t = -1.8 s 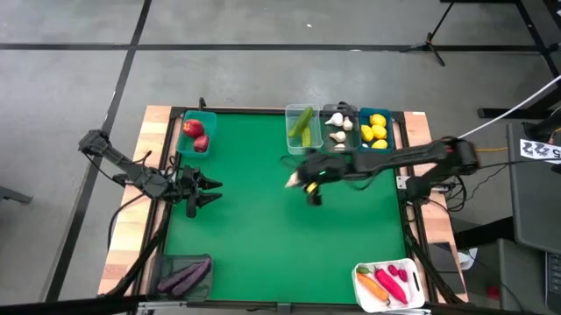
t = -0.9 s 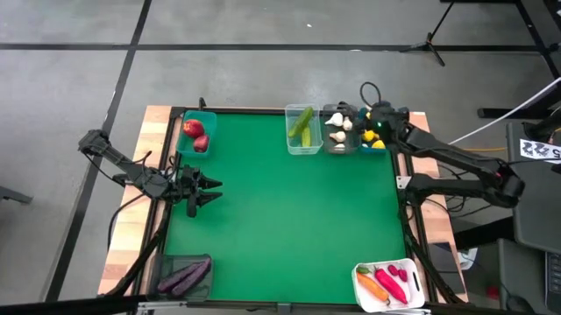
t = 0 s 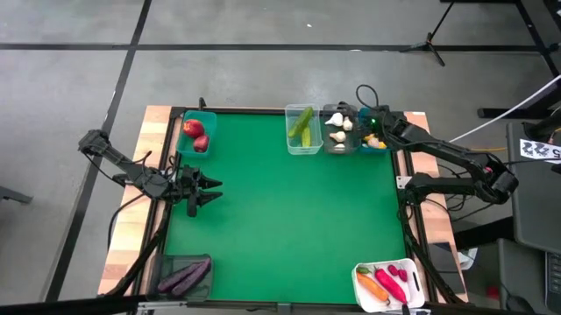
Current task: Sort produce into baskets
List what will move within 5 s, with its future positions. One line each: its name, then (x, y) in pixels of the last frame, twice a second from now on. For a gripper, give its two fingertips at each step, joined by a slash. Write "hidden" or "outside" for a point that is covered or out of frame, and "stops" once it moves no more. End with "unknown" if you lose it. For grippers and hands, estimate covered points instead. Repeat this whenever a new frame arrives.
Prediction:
robot's left gripper: (222, 185)/(221, 194) (221, 181)/(220, 191) (214, 169)/(210, 178) (200, 181)/(189, 193) (212, 193)/(204, 205) (212, 193)/(205, 206) (216, 194)/(210, 207) (217, 195)/(212, 210) (209, 225)/(198, 237) (213, 206)/(203, 219) (213, 203)/(204, 217)
robot's right gripper: (365, 121)/(380, 119) (352, 124)/(364, 118) (366, 146)/(368, 134) (381, 173)/(378, 157) (371, 170)/(366, 155) (357, 183)/(352, 168) (351, 191)/(349, 175) (351, 197)/(348, 180) stops

